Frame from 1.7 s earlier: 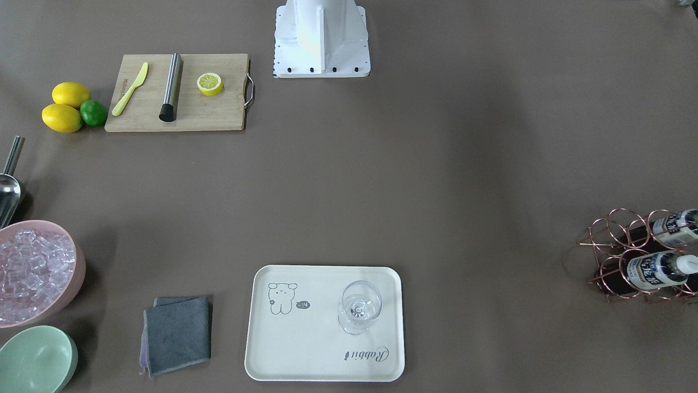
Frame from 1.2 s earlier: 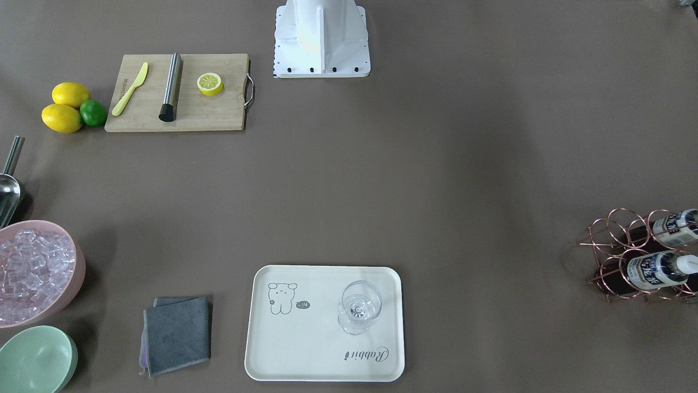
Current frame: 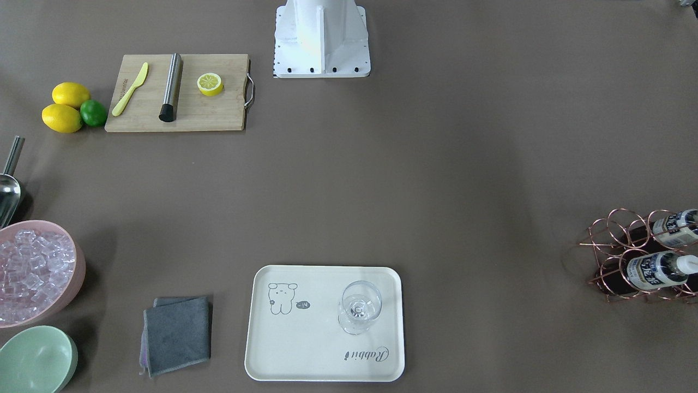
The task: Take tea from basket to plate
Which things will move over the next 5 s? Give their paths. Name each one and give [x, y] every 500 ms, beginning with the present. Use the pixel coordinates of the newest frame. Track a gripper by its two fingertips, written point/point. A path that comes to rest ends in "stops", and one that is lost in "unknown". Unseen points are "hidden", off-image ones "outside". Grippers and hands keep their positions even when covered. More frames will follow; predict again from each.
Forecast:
copper wire basket: [650, 254] [650, 254] [650, 252] [652, 233] [643, 213] [624, 193] [570, 186] [496, 186] [423, 187] [379, 167] [350, 152]
tea bottle with white cap: [648, 272] [648, 272] [648, 270] [650, 254] [632, 237] [596, 217] [535, 210] [461, 210] [387, 210] [344, 189] [314, 173]
tea bottle with white cap: [672, 230] [672, 230] [672, 228] [674, 210] [660, 190] [631, 168] [572, 162] [498, 163] [424, 165] [382, 146] [352, 131]
tea bottle with white cap: [694, 284] [694, 284] [694, 281] [695, 258] [689, 236] [676, 215] [623, 207] [549, 206] [475, 205] [429, 185] [397, 168]
robot's left gripper: outside outside outside outside outside outside [640, 148]/[632, 136] [543, 143]/[537, 131] [461, 137]/[457, 126] [399, 118]/[396, 107] [359, 103]/[356, 94]

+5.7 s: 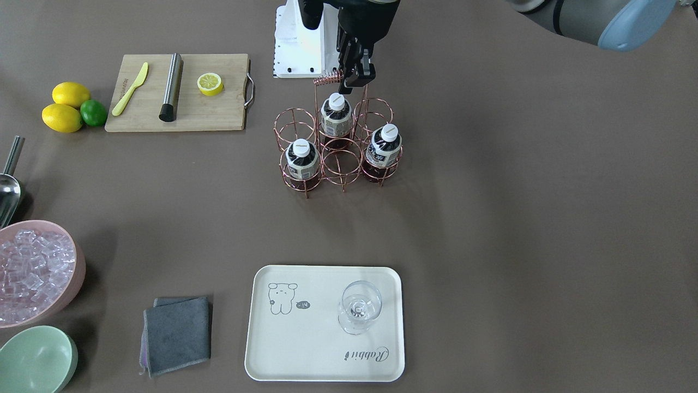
robot's right gripper: outside outside outside outside [22, 168]/outside [155, 166]/[107, 202] [265, 155]/[222, 187] [303, 146]/[263, 176] [325, 137]/[287, 165] [323, 146]/[292, 168] [317, 155]/[303, 165]

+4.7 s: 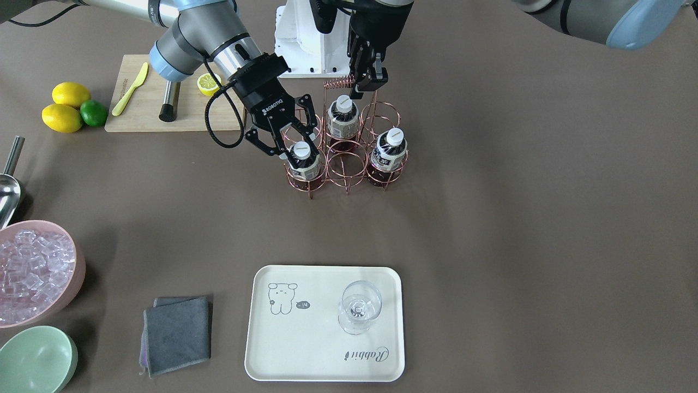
copper wire basket: [345, 144] [345, 145] [343, 145] [342, 146] [346, 156] [406, 179] [468, 202] [529, 225] [592, 247] [632, 265] [646, 275]
tea bottle with white cap: [305, 165] [305, 157] [288, 161] [262, 174] [223, 256] [246, 279] [269, 303] [281, 310] [283, 307] stops
tea bottle with white cap: [342, 121] [341, 123] [340, 124] [341, 125] [345, 134] [407, 156] [470, 178] [533, 200] [596, 223] [639, 240] [658, 250]
tea bottle with white cap: [388, 155] [387, 155] [387, 156] [386, 159] [391, 170] [459, 195] [527, 219] [588, 244] [645, 269] [680, 287] [689, 295]
robot's left gripper: [354, 103]/[351, 94] [354, 103]/[351, 94] [353, 103]/[351, 94] [353, 100]/[350, 91] [368, 102]/[364, 93] [412, 115]/[408, 105] [518, 147]/[512, 136] [639, 182]/[631, 169] outside outside outside
robot's right gripper: [318, 154]/[298, 168] [317, 151]/[303, 161] [316, 137]/[299, 149] [274, 157]/[253, 170] [233, 250]/[210, 263] [258, 330]/[236, 343] [284, 321]/[264, 331] [289, 310]/[270, 320] [305, 292]/[257, 315] [313, 269]/[259, 295] [248, 208]/[190, 228]

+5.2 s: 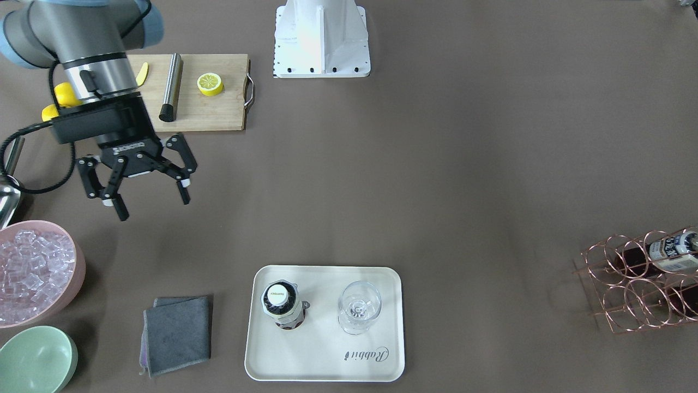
tea bottle with white cap: [666, 254] [665, 250] [664, 250] [661, 248] stops
robot's right gripper: [187, 204]/[130, 220] [56, 196]/[3, 195] outside outside outside outside stops

